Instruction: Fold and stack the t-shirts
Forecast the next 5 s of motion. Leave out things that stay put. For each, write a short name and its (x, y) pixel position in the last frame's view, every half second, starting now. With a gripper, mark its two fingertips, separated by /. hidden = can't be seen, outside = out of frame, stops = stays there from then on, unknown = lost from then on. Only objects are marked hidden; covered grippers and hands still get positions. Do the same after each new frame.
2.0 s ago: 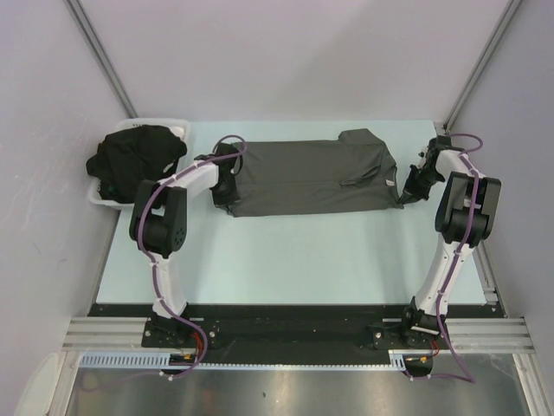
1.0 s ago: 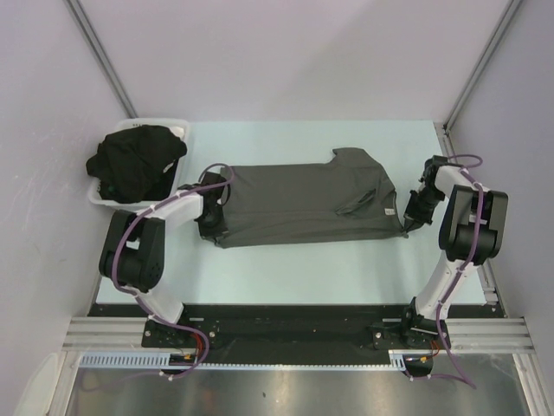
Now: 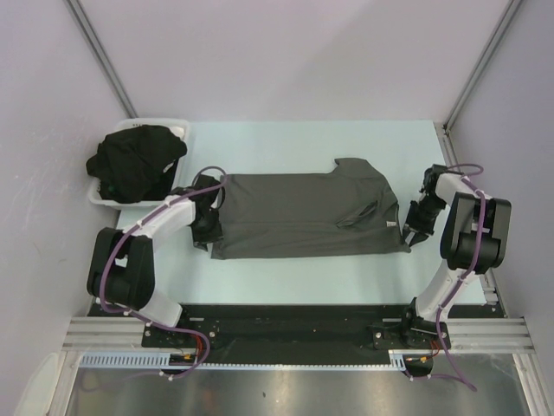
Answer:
robot's left gripper: (208, 249)/(218, 247) (217, 215)/(227, 213) (218, 214)/(228, 212) (215, 214)/(226, 212) (215, 213)/(226, 211) (217, 210)/(228, 208) (219, 199)/(230, 197) (216, 180)/(229, 177) (218, 181)/(231, 178) (225, 178)/(225, 178) (225, 178)/(225, 178)
robot's right gripper: (403, 242)/(409, 245) (401, 166)/(407, 168) (378, 174)/(384, 176) (369, 160)/(376, 161) (364, 161)/(371, 163) (359, 161)/(361, 162) (360, 162)/(360, 162) (374, 160)/(374, 160) stops

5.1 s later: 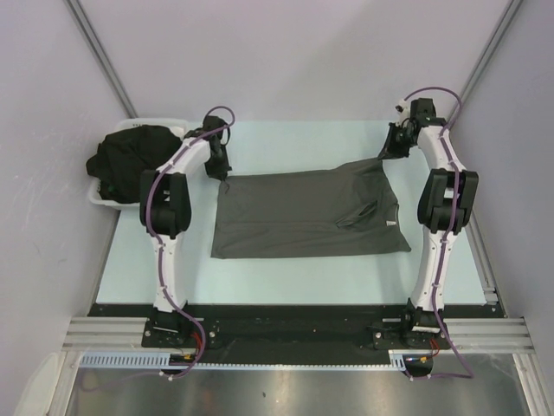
dark grey t-shirt: (311, 212) (310, 214) (310, 222) (310, 226) stops
robot's left gripper: (223, 179)/(223, 179) (221, 182)/(221, 182) (220, 195)/(220, 195) (222, 199)/(222, 199) (224, 213)/(224, 213) (222, 216)/(225, 215) (213, 216)/(222, 215) (216, 203)/(227, 201) stops
robot's right gripper: (380, 158)/(380, 158) (385, 163)/(385, 163) (387, 178)/(387, 178) (389, 206)/(389, 206) (389, 216)/(389, 216) (388, 222)/(388, 223) (390, 212)/(395, 214) (394, 207)/(403, 210) (394, 211)/(406, 215) (393, 213)/(401, 215) (392, 214)/(392, 214)

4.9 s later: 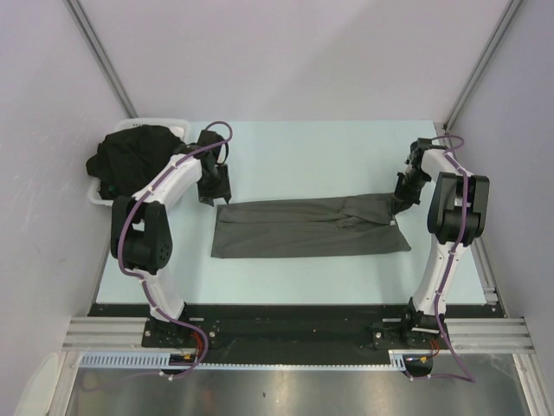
dark grey t-shirt: (311, 227) (311, 226) (310, 219) (312, 209) (312, 203) stops
robot's left gripper: (215, 204)/(227, 202) (213, 207)/(226, 205) (213, 207)/(225, 205) (212, 208)/(224, 207) (212, 218)/(225, 216) (223, 217)/(235, 215) (227, 222)/(238, 220) (229, 225)/(238, 224) (234, 225)/(234, 225) (240, 229)/(240, 229) (228, 229)/(232, 229)
robot's right gripper: (392, 214)/(392, 214) (392, 213)/(392, 213) (382, 193)/(382, 193) (376, 167)/(376, 167) (369, 150)/(369, 150) (368, 144)/(370, 146) (382, 131)/(383, 131) (381, 143)/(381, 143) (381, 142)/(381, 142) (377, 146)/(377, 146) (375, 149)/(376, 149)

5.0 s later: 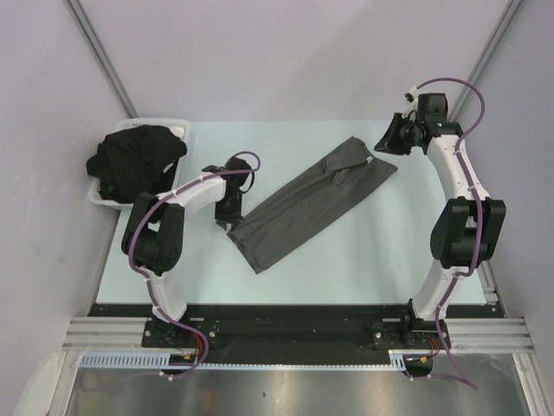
robot's left gripper: (227, 228)/(231, 228) (222, 228)/(232, 228) (230, 227)/(241, 227) (235, 228)/(245, 229) (234, 229)/(245, 229) (230, 229)/(245, 229) (235, 230)/(243, 230) (240, 230)/(240, 230) (240, 229)/(240, 229) (247, 234)/(247, 234) (245, 240)/(250, 240)
robot's right gripper: (375, 149)/(376, 149) (374, 147)/(375, 148) (375, 146)/(376, 147) (376, 149)/(377, 150) (376, 149)/(377, 150) (377, 150)/(378, 150) (376, 151)/(377, 151) (376, 151)/(377, 151) (372, 155)/(373, 156) (369, 157)/(370, 158) (368, 160)/(369, 161)

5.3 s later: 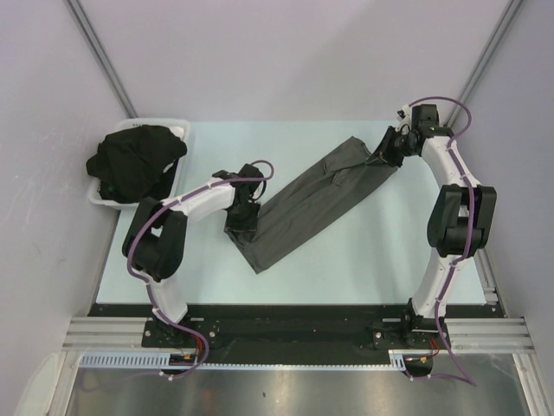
dark grey t-shirt: (312, 204) (312, 204) (312, 204) (312, 204) (304, 209) (298, 218) stops
robot's left gripper: (238, 239)/(251, 240) (235, 232)/(249, 233) (226, 227)/(240, 228) (238, 229)/(238, 229) (233, 235)/(233, 235) (228, 254)/(228, 254) (230, 257)/(230, 257) (230, 258)/(230, 258) (230, 258)/(230, 258) (230, 258)/(230, 258) (235, 259)/(235, 259)
robot's right gripper: (366, 163)/(367, 163) (336, 188)/(338, 189) (332, 194)/(334, 195) (337, 194)/(339, 194) (363, 182)/(364, 183) (376, 178)/(378, 178) (372, 181)/(376, 183) (372, 174)/(377, 176) (372, 175)/(377, 178) (371, 173)/(371, 173) (366, 157)/(366, 157)

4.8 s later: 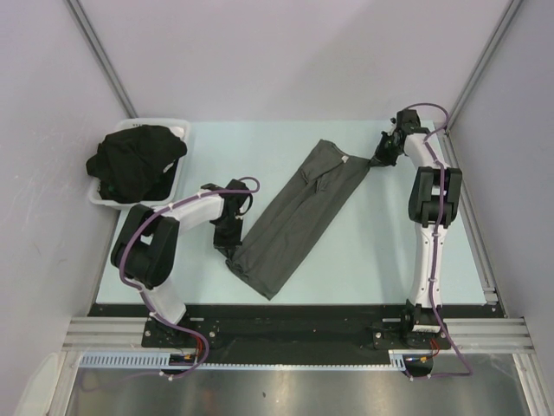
dark grey t-shirt: (297, 218) (300, 215) (301, 214) (301, 214) (301, 214) (301, 214) (301, 214) (302, 214) (304, 215) (308, 217) (313, 219)
robot's left gripper: (231, 258)/(231, 258) (237, 261)/(237, 261) (238, 255)/(244, 255) (242, 244)/(253, 245) (277, 268)/(289, 275) (274, 281)/(286, 289) (281, 280)/(293, 288) (283, 284)/(283, 284) (293, 287)/(293, 287) (313, 294)/(313, 294) (318, 287)/(321, 291)
robot's right gripper: (370, 166)/(370, 166) (364, 155)/(364, 155) (363, 154)/(365, 155) (378, 152)/(380, 153) (386, 151)/(388, 152) (399, 147)/(401, 148) (401, 144)/(403, 145) (399, 148)/(402, 150) (400, 147)/(402, 149) (405, 142)/(407, 144) (407, 142)/(409, 144)

